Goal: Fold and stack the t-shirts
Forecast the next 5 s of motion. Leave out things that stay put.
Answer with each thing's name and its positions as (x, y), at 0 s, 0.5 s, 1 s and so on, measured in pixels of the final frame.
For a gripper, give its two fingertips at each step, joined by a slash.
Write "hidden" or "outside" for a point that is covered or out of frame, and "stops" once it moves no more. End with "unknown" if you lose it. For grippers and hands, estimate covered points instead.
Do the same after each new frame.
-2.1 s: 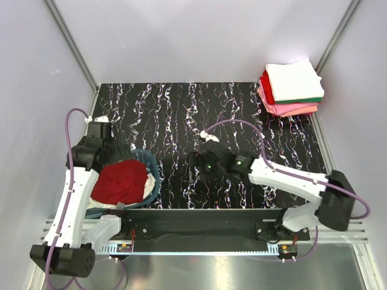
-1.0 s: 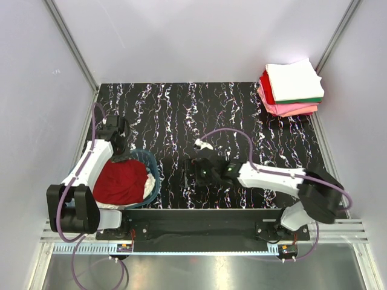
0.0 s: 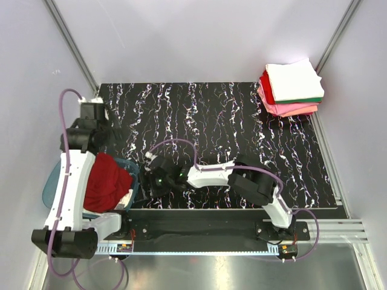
dark red t-shirt: (104, 183) (103, 184) (102, 169) (113, 152) (182, 163) (231, 185) (216, 189) (216, 189) (215, 186) (205, 161) (196, 156)
left gripper: (119, 140)/(104, 147) (123, 152)/(104, 157) (117, 127)/(106, 130) (128, 95)/(125, 98) (212, 123)/(210, 127) (218, 128)/(216, 135) (192, 144)/(187, 163) (253, 206)/(239, 216) (252, 197)/(246, 201) (189, 126)/(185, 135) (175, 114)/(173, 135)
right gripper: (141, 173)/(144, 198) (166, 161)/(165, 187) (182, 152)/(179, 177) (205, 143)/(201, 166) (249, 143)/(251, 158) (260, 151)/(253, 168) (259, 147)/(248, 169) (285, 143)/(269, 163) (298, 148)/(280, 168) (285, 145)/(270, 165) (247, 150)/(238, 174)

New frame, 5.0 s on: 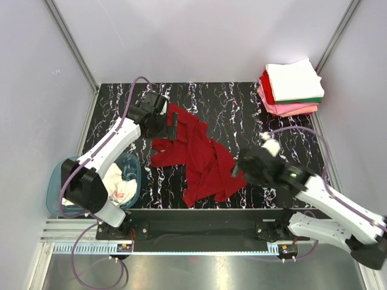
dark red t-shirt: (195, 156) (195, 156) (195, 156) (195, 156) (195, 156) (184, 145) (171, 134) (172, 135) (172, 135) (171, 134) (175, 130)
left gripper: (175, 115)/(174, 138) (174, 79)/(172, 99) (176, 100)/(162, 110) (178, 104)/(169, 108) (178, 106)/(173, 108) (159, 91)/(156, 93) (143, 82)/(141, 85) (140, 89)/(138, 91) (138, 91)/(135, 93) (137, 90)/(135, 93) (115, 83)/(112, 86)
right gripper: (242, 151)/(234, 175) (225, 155)/(219, 181) (226, 150)/(218, 177) (231, 148)/(220, 173) (228, 149)/(219, 175) (196, 163)/(195, 187) (166, 173)/(170, 194) (150, 171)/(157, 191) (151, 176)/(158, 192) (163, 183)/(166, 187) (225, 153)/(228, 156)

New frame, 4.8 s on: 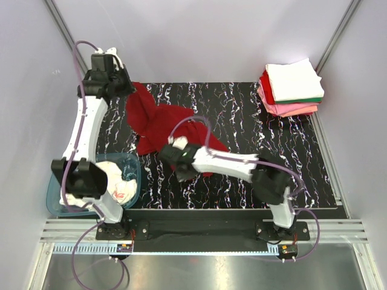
dark red t-shirt: (169, 130) (183, 129) (184, 150) (207, 145) (216, 151) (216, 152) (216, 152) (216, 152) (216, 152) (214, 151) (206, 147)
left gripper: (135, 89)/(132, 92) (90, 76)/(88, 80) (96, 43)/(94, 47) (132, 36)/(142, 52) (155, 60)/(162, 81) (184, 101)/(168, 108) (183, 105)/(163, 111) (161, 103)/(142, 110) (171, 105)/(156, 111) (169, 108)/(164, 111) (158, 106)/(153, 109)
right gripper: (180, 178)/(183, 180) (281, 123)/(282, 127) (293, 94)/(293, 98) (251, 74)/(252, 92) (244, 78)/(243, 100) (232, 90)/(230, 111) (230, 94)/(227, 115) (229, 89)/(223, 109) (229, 96)/(224, 116) (229, 98)/(225, 119) (229, 92)/(225, 113)

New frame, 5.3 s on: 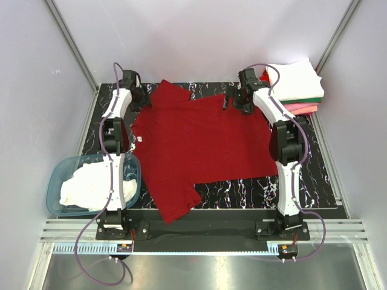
left gripper: (151, 105)/(145, 108) (168, 107)/(159, 123) (172, 138)/(172, 161) (170, 183)/(169, 203) (172, 205)/(170, 218) (171, 212)/(168, 218) (166, 205)/(164, 208) (162, 190)/(160, 193) (162, 188)/(160, 191) (159, 188)/(156, 191) (149, 194)/(147, 197)
right gripper: (229, 88)/(225, 109) (236, 98)/(231, 119) (242, 109)/(235, 130) (253, 96)/(244, 119) (262, 105)/(251, 129) (265, 117)/(254, 141) (266, 140)/(264, 160) (271, 167)/(280, 182) (279, 168)/(284, 181) (280, 168)/(283, 176) (283, 172)/(284, 176)

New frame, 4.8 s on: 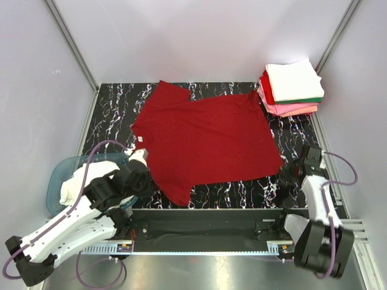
dark red t-shirt: (201, 142) (203, 145) (204, 138) (203, 131) stops
left gripper: (152, 190)/(150, 193) (147, 191)/(144, 194) (153, 156)/(150, 158) (152, 124)/(148, 125) (150, 116)/(142, 117) (153, 129)/(135, 132) (161, 151)/(146, 156) (160, 153)/(147, 157) stops
right gripper: (282, 169)/(284, 172) (282, 173)/(284, 177) (278, 155)/(280, 158) (273, 138)/(275, 141) (271, 127)/(274, 133) (248, 108)/(251, 126) (184, 105)/(184, 127) (167, 117)/(174, 136) (163, 125)/(171, 140) (168, 132)/(173, 139) (174, 117)/(178, 125)

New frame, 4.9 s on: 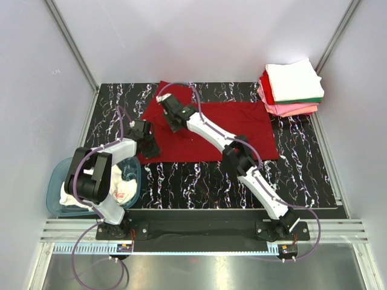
dark red t-shirt: (203, 129) (202, 129) (202, 129) (202, 129) (201, 130) (201, 130) (203, 131) (211, 138) (212, 161) (213, 164) (213, 164)
left gripper: (159, 153)/(147, 158) (157, 146)/(144, 150) (153, 101)/(137, 108) (157, 113)/(141, 122) (168, 128)/(147, 136) (163, 149)/(144, 157) (167, 159)/(151, 165) (171, 170)/(165, 172) (174, 191)/(167, 194) (164, 135)/(146, 142) (162, 117)/(144, 123)
right gripper: (172, 128)/(175, 131) (188, 92)/(190, 113) (224, 101)/(221, 124) (236, 134)/(235, 156) (259, 154)/(273, 169) (267, 151)/(279, 166) (276, 156)/(281, 163) (287, 164)/(290, 167) (295, 169)/(298, 175) (295, 157)/(303, 179) (293, 149)/(303, 173)

